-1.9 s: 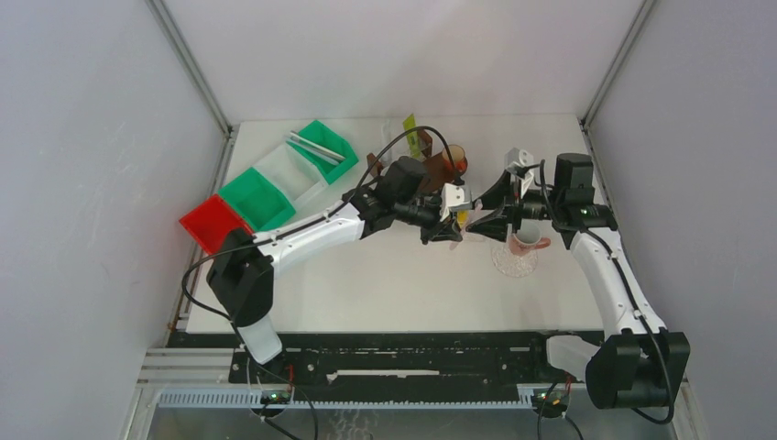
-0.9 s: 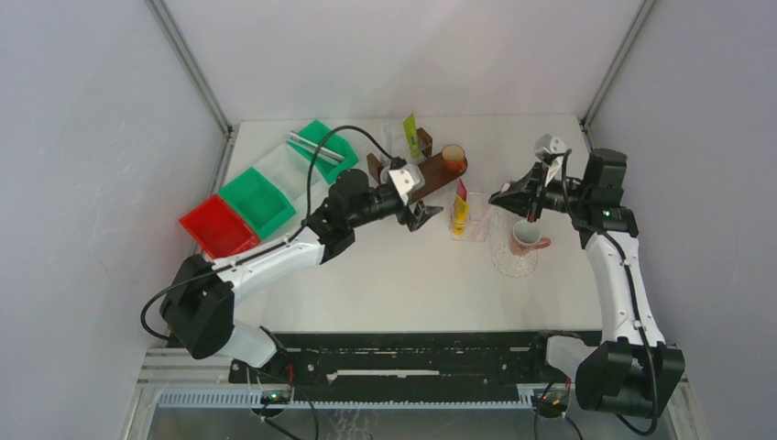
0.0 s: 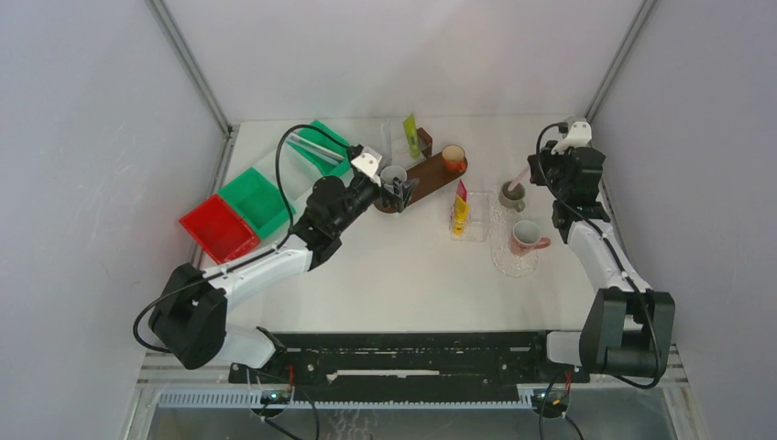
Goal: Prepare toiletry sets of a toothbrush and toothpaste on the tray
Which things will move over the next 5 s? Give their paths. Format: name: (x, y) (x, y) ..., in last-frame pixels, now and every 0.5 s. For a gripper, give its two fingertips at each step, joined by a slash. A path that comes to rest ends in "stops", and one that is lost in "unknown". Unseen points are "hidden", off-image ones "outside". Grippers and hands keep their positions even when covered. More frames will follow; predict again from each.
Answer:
robot's left gripper: (388, 157)/(417, 178) (388, 156)/(417, 177) (388, 157)/(417, 177) (388, 156)/(417, 177) (388, 156)/(417, 177) (355, 151)/(387, 161) (317, 134)/(345, 125) (317, 115)/(328, 106) (320, 142)/(328, 134) (321, 150)/(327, 144) (321, 153)/(326, 148)
robot's right gripper: (533, 157)/(533, 157) (533, 165)/(533, 165) (535, 164)/(536, 165) (530, 166)/(539, 168) (531, 169)/(540, 171) (521, 167)/(531, 166) (499, 174)/(509, 164) (492, 184)/(502, 175) stops

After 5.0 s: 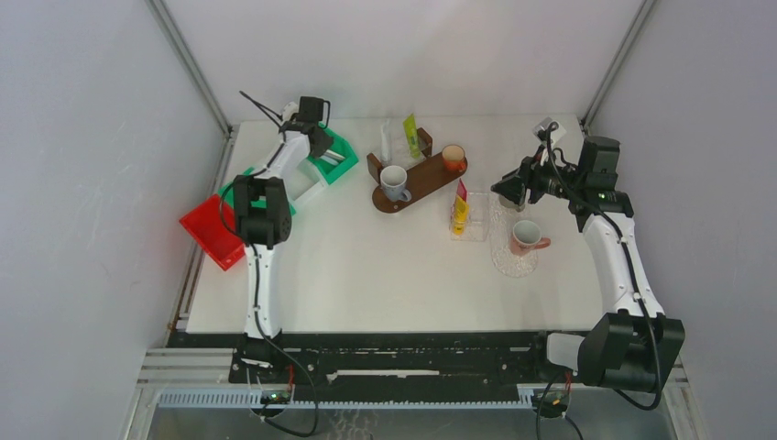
grey toothbrush: (314, 150) (315, 149) (316, 147) (315, 145) (313, 141) (311, 137) (357, 152) (404, 167) (451, 207) (461, 223) (469, 224)
robot's left gripper: (321, 153)/(326, 148) (323, 155)/(326, 151) (325, 153)/(326, 152) (321, 150)/(322, 149) (317, 148)/(318, 147) (314, 130)/(315, 130) (333, 123)/(334, 122) (399, 149)/(399, 149) (455, 218)/(455, 219) (461, 230)/(461, 231) (462, 230)/(462, 235)
robot's right gripper: (493, 186)/(503, 178) (493, 186)/(503, 178) (494, 186)/(504, 178) (494, 186)/(504, 177) (495, 186)/(505, 177) (494, 186)/(504, 178) (489, 192)/(496, 182) (481, 209)/(484, 191) (478, 220)/(479, 195) (457, 231)/(455, 210) (453, 219)/(453, 219)

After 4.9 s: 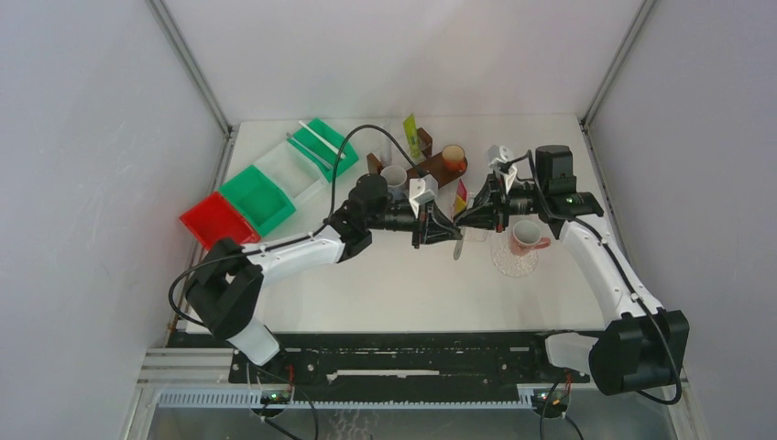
grey toothbrush: (463, 227) (498, 209) (531, 204) (536, 207) (533, 211) (531, 213) stops
robot's left gripper: (462, 234)/(462, 235) (429, 192)/(442, 217) (393, 172)/(417, 191) (392, 171)/(416, 189) (390, 173)/(414, 191) (387, 170)/(411, 188) (339, 147)/(364, 150) (314, 98)/(330, 84) (308, 139)/(320, 128) (316, 137)/(322, 131) (319, 148)/(324, 142)
robot's right gripper: (452, 220)/(452, 220) (486, 199)/(486, 199) (527, 190)/(527, 190) (533, 195)/(533, 195) (528, 203)/(529, 202) (526, 202)/(535, 199) (497, 192)/(507, 182) (480, 196)/(488, 185) stops

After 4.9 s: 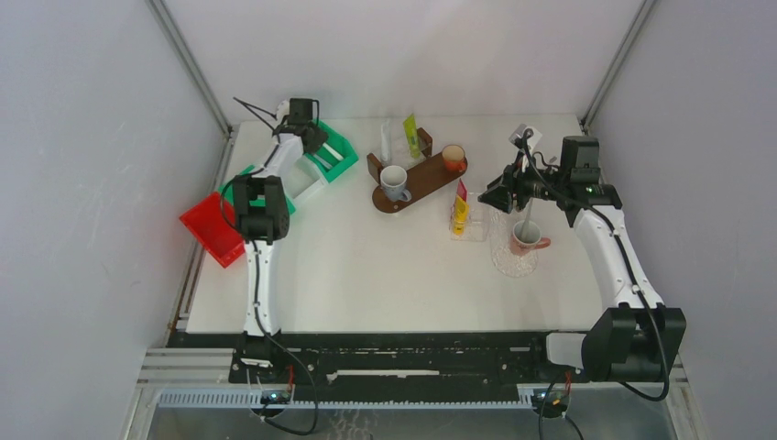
white toothbrush: (321, 141) (318, 142) (311, 137) (314, 112) (359, 112) (413, 168) (440, 201) (449, 217) (457, 224) stops
robot's left gripper: (318, 147)/(323, 141) (322, 144)/(322, 144) (312, 133)/(312, 133) (318, 106)/(318, 106) (365, 101)/(365, 101) (427, 171)/(427, 171) (450, 210)/(450, 210) (452, 222)/(452, 222) (455, 231)/(455, 231) stops
robot's right gripper: (479, 197)/(488, 187) (479, 197)/(487, 187) (479, 197)/(487, 187) (478, 199)/(485, 189) (476, 201)/(482, 190) (477, 206)/(479, 191) (472, 236)/(470, 206) (470, 244)/(468, 214) (460, 245)/(458, 222) (451, 238)/(450, 224) (449, 227)/(449, 226)

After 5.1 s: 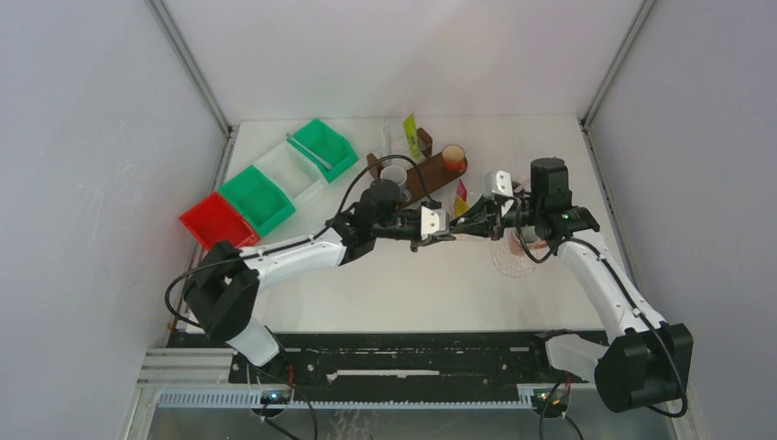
white toothbrush: (456, 225) (455, 227) (457, 216) (462, 164) (464, 135) (464, 130) (464, 133) stops
robot's left gripper: (456, 235)/(456, 237) (452, 207)/(456, 239) (401, 169)/(423, 198) (351, 153)/(382, 163) stops
robot's right gripper: (449, 226)/(449, 226) (452, 224)/(452, 224) (459, 209)/(459, 209) (471, 132)/(471, 132) (476, 110)/(476, 110) (474, 110)/(474, 110) (471, 122)/(471, 122) (469, 122)/(471, 122) (469, 124)/(475, 124) (467, 124)/(480, 124) (471, 131)/(488, 132)

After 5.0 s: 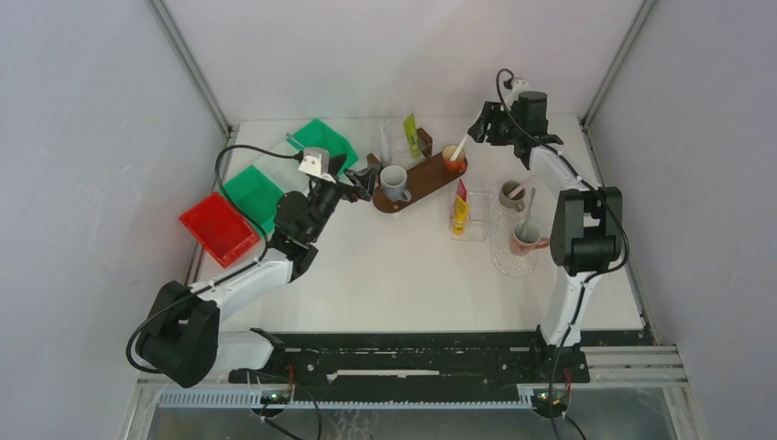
robot's left gripper: (347, 154)/(377, 163) (340, 154)/(371, 161) (301, 126)/(324, 114) (276, 116)/(289, 96) (280, 127)/(289, 111) (290, 129)/(295, 121) (295, 120)/(297, 115) (297, 120)/(301, 114) (293, 126)/(300, 116) (300, 122)/(305, 115) (307, 121)/(310, 115)
robot's right gripper: (472, 131)/(490, 132) (481, 134)/(496, 127) (474, 190)/(483, 177) stops

